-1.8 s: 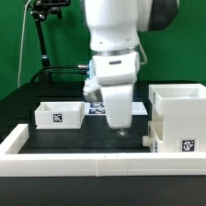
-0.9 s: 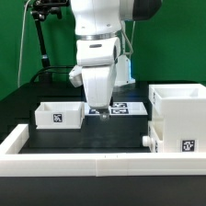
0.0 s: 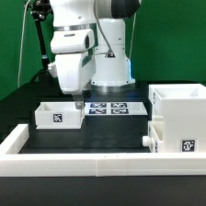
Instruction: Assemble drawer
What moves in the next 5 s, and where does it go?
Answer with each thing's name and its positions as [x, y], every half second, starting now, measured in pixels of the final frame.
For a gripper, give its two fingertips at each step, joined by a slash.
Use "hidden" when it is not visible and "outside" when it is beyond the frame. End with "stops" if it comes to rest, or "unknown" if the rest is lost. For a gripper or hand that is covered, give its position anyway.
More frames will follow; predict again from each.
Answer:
gripper: [80, 107]/[85, 99] [61, 105]/[67, 98] [60, 105]/[68, 99] [50, 102]/[72, 98] [48, 102]/[74, 98] [55, 102]/[83, 100] [64, 103]/[91, 102] [68, 108]/[95, 106] [69, 111]/[95, 109] [76, 115]/[102, 113] [76, 116]/[102, 114]

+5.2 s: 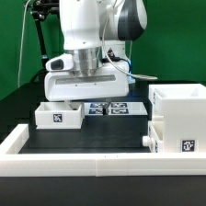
white drawer with knob: [60, 115] [60, 115] [60, 115] [60, 115] [59, 115] [59, 115] [69, 112] [78, 109] [87, 108] [95, 107] [102, 108]
gripper: [76, 116]/[102, 114] [76, 117]/[102, 115] [66, 117]/[92, 115] [70, 116]/[88, 115] [78, 116]/[80, 116] [79, 116]/[81, 115] [94, 105]/[96, 104] [94, 105]/[96, 105] [96, 104]/[97, 104] [94, 105]/[95, 104] [95, 104]/[95, 104]

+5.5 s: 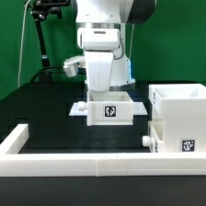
white drawer with knob: [109, 109] [118, 113] [123, 115] [129, 118] [132, 120] [138, 121] [137, 121] [136, 121] [136, 122] [140, 121] [141, 121]
gripper: [96, 106]/[96, 106] [103, 108]/[103, 107] [109, 113]/[109, 112] [114, 114]/[113, 114] [116, 117]/[116, 116] [121, 117]/[121, 117] [122, 117]/[121, 117] [122, 118]/[122, 117] [123, 118]/[123, 118] [127, 118]/[127, 117] [127, 118]/[127, 117]

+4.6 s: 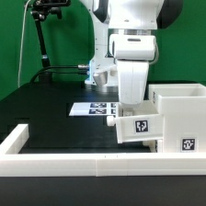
white drawer with knob: [141, 121] [141, 121] [143, 121] [144, 121] [144, 121] [144, 121] [144, 121] [148, 121] [158, 121] [168, 120] [175, 120]
gripper: [127, 118]/[127, 117] [127, 118]/[127, 117] [127, 117]/[127, 116] [130, 112]/[128, 105] [115, 98]/[112, 88] [104, 101]/[101, 91] [87, 112]/[85, 100] [96, 121]/[95, 107] [116, 121]/[117, 106] [127, 120]/[131, 105] [137, 119]/[141, 104]

